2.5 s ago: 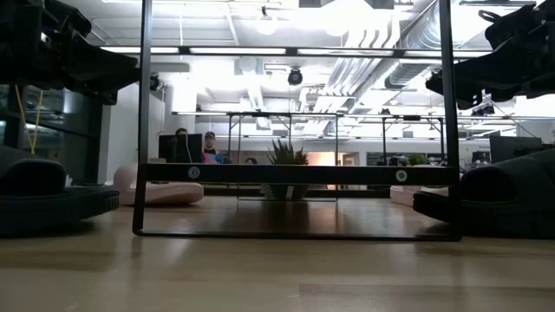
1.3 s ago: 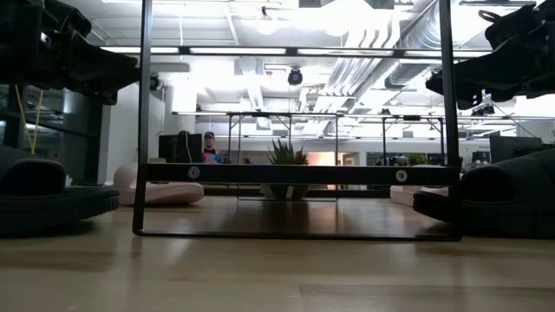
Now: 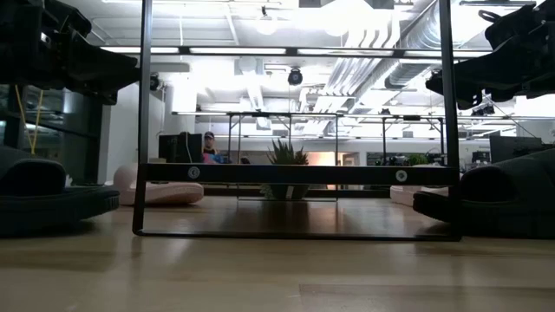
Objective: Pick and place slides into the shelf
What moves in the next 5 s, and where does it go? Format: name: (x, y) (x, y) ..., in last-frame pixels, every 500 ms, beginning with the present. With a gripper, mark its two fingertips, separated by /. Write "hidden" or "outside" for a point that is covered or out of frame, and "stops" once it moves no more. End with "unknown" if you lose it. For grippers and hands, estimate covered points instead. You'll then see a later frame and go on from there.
robot's left gripper: (150, 75)/(144, 68) (150, 71)/(144, 64) (150, 72)/(144, 60) (151, 77)/(150, 66) (150, 67)/(149, 54) (133, 9)/outside (147, 0)/outside (163, 6)/outside (164, 7)/outside (165, 11)/outside (175, 3)/outside
robot's right gripper: (440, 76)/(424, 87) (439, 79)/(423, 85) (438, 73)/(423, 90) (434, 72)/(422, 93) (438, 30)/(424, 56) outside/(434, 13) outside/(437, 5) outside/(422, 16) outside/(420, 14) outside outside

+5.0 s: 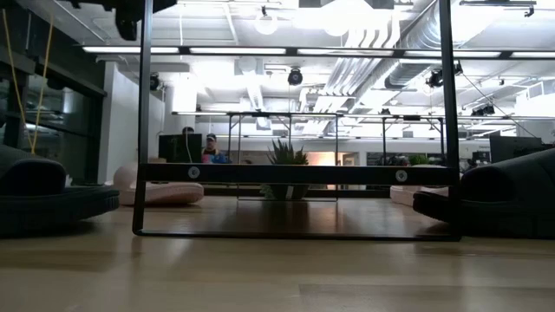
robot's left gripper: (175, 3)/outside (201, 11)/outside (201, 12)/(203, 1) (200, 18)/(202, 8) (200, 21)/(202, 10) (200, 22)/(202, 11) (200, 21)/(202, 11) (200, 23)/(202, 12) stops
robot's right gripper: outside outside (416, 40)/(430, 41) (408, 63)/(420, 69) (418, 89)/(426, 97) (431, 129)/(438, 137) (437, 138)/(443, 149) (420, 133)/(424, 146) (418, 156)/(421, 169) (418, 162)/(421, 179) (423, 168)/(424, 186)

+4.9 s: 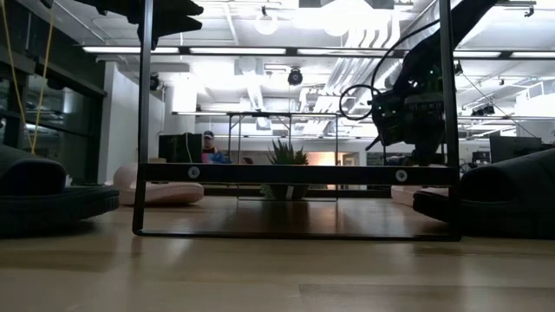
pink slide sandal: (422, 187) (425, 186) (427, 184) (428, 183) (419, 171) (404, 150) (388, 120) (361, 93) (343, 72) (336, 57) (335, 49)
robot's right gripper: (422, 168)/(423, 185) (420, 173)/(421, 185) (422, 180)/(422, 181) (421, 179)/(421, 179) (403, 162)/(403, 162) (387, 133)/(387, 134) (373, 105)/(373, 105) (344, 72)/(345, 72) (325, 49)/(325, 49) (316, 28)/(316, 28) (316, 26)/(316, 27)

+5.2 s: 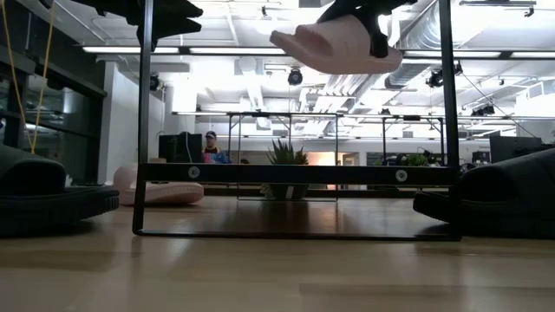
pink slide sandal: (336, 48) (348, 52) (353, 51) (320, 55) (309, 68) (305, 83) (305, 92) (310, 92) (310, 92) (300, 103) (298, 107)
robot's left gripper: (199, 28)/(201, 18) (199, 28)/(201, 18) (199, 29)/(201, 19) (196, 39)/(198, 29) stops
robot's right gripper: (316, 24)/(317, 25) (323, 38)/(323, 39) (321, 36)/(321, 37) (289, 40)/(290, 41) (277, 40)/(278, 41) (274, 65)/(275, 66) (261, 83)/(262, 84) (266, 78)/(267, 79) (266, 78)/(267, 79) (251, 87)/(252, 88) (253, 89)/(253, 90)

